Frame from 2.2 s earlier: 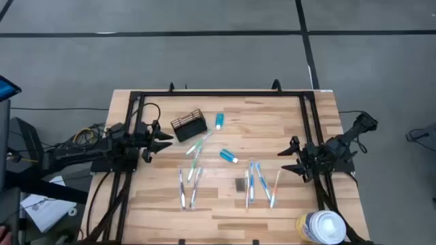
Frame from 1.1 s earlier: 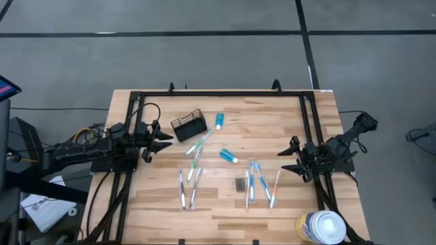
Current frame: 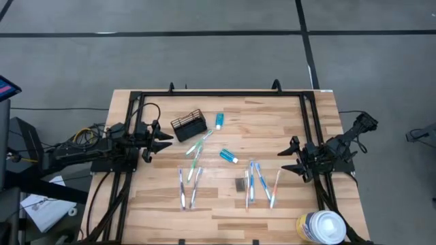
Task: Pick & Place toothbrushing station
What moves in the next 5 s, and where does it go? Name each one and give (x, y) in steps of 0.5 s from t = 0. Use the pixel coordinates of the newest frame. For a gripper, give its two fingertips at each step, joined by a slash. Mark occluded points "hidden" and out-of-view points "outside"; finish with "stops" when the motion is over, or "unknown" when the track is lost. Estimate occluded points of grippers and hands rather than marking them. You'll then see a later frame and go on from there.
robot's left gripper: (174, 138)/(173, 143) (173, 137)/(172, 142) (173, 133)/(172, 138) (175, 131)/(175, 135) (167, 121)/(164, 124) (185, 120)/(182, 123) (219, 132)/(218, 137) (229, 147)/(228, 154) (228, 160)/(227, 165) (235, 157)/(233, 164) (236, 155)/(234, 162)
robot's right gripper: (281, 167)/(277, 156) (281, 167)/(277, 156) (281, 167)/(277, 156) (281, 166)/(278, 154) (296, 136)/(291, 128) (302, 113)/(296, 108) (279, 104)/(284, 92) (291, 84)/(297, 68) (279, 89)/(285, 75) (274, 88)/(280, 74) (275, 86)/(281, 72)

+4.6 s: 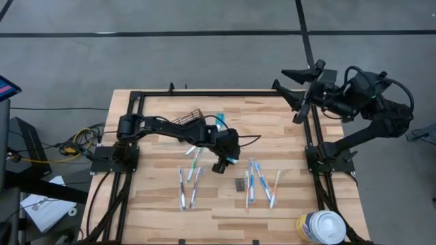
blue toothpaste tube with white cap: (228, 156) (228, 156) (227, 157) (226, 159) (231, 155) (240, 118) (203, 105) (183, 114) (182, 116) (184, 116) (195, 117)
robot's left gripper: (236, 158)/(233, 165) (236, 154)/(234, 160) (237, 157)/(234, 164) (234, 160)/(232, 166) (239, 157)/(239, 160) (254, 105)/(254, 109) (196, 90)/(197, 93) (181, 105)/(183, 108) (179, 106)/(180, 108) (188, 107)/(190, 109) (200, 108)/(201, 111)
robot's right gripper: (275, 86)/(281, 72) (275, 86)/(281, 72) (275, 87)/(281, 72) (276, 86)/(281, 72) (275, 87)/(281, 71) (283, 83)/(288, 67) (282, 86)/(286, 69) (263, 95)/(267, 79) (248, 98)/(253, 82) stops

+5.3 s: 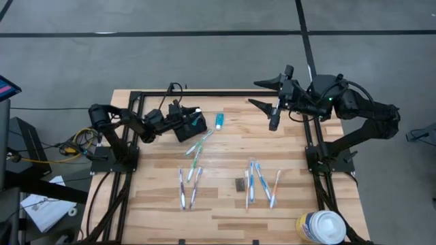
blue toothpaste tube with white cap: (196, 118) (193, 118) (187, 113) (182, 108) (176, 103) (175, 95) (176, 88) (183, 91) (190, 94) (195, 99) (197, 98)
robot's left gripper: (200, 109)/(202, 112) (197, 110)/(198, 112) (198, 111)/(199, 114) (191, 100)/(193, 103) (169, 92)/(169, 96) (174, 86)/(173, 90) (170, 69)/(170, 74) (180, 75)/(179, 79) (187, 81)/(186, 85) (195, 86)/(194, 90) (198, 85)/(197, 89)
robot's right gripper: (248, 100)/(253, 84) (248, 101)/(253, 86) (248, 101)/(253, 86) (248, 101)/(253, 86) (221, 113)/(224, 101) (204, 109)/(205, 97) (196, 115)/(197, 103) (196, 106)/(197, 97) (197, 110)/(197, 100) (197, 101)/(197, 90) (197, 103)/(196, 93)

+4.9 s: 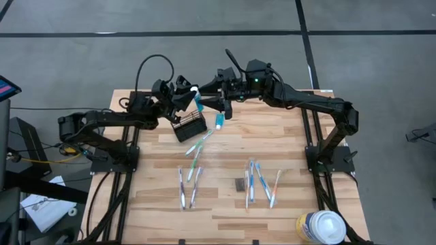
robot's right gripper: (197, 103)/(196, 92) (197, 102)/(196, 92) (194, 103)/(193, 94) (195, 98)/(195, 93) (196, 96)/(196, 92) (201, 96)/(201, 94) stops

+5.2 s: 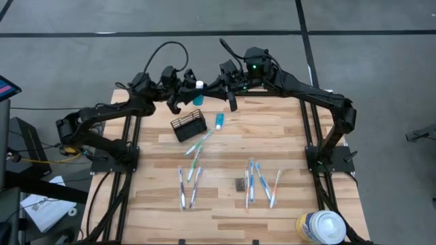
blue toothpaste tube with white cap: (199, 94) (190, 99) (181, 106) (172, 117) (186, 114) (194, 117) (193, 119) (194, 124) (194, 126) (194, 126) hidden
robot's left gripper: (207, 85)/(205, 88) (196, 76)/(195, 80) (187, 98)/(187, 102) (176, 110)/(178, 113) (192, 106)/(193, 109) (199, 110)/(200, 113) (198, 109)/(199, 112) (199, 110)/(200, 113) (195, 99)/(196, 103) (196, 117)/(194, 121) (217, 132)/(217, 136)
robot's right gripper: (201, 96)/(201, 95) (204, 103)/(203, 102) (207, 110)/(206, 107) (206, 106)/(205, 103) (206, 105)/(205, 102) (208, 109)/(207, 106) (208, 110)/(207, 107) (208, 109)/(207, 106) (206, 106)/(205, 103) (232, 84)/(232, 81) (274, 77)/(275, 73)

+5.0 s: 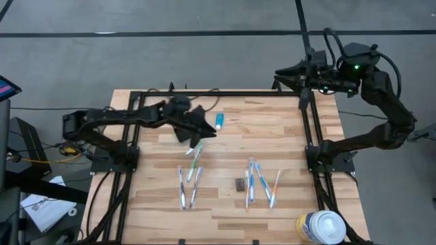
robot's left gripper: (217, 132)/(217, 136) (211, 102)/(212, 106) (175, 84)/(177, 86) (168, 83)/(170, 87) (167, 82)/(169, 86) (167, 83)/(169, 86) (167, 83)/(170, 87) (168, 84)/(170, 88) (168, 90)/(170, 93) stops
robot's right gripper: (274, 77)/(275, 73) (267, 95)/(269, 93) (235, 113)/(239, 112) (211, 121)/(217, 121) (218, 128)/(225, 127) (218, 130)/(225, 130) (216, 124)/(223, 125) (214, 132)/(221, 133) (215, 130)/(222, 131) (216, 127)/(223, 128) (217, 128)/(220, 128)

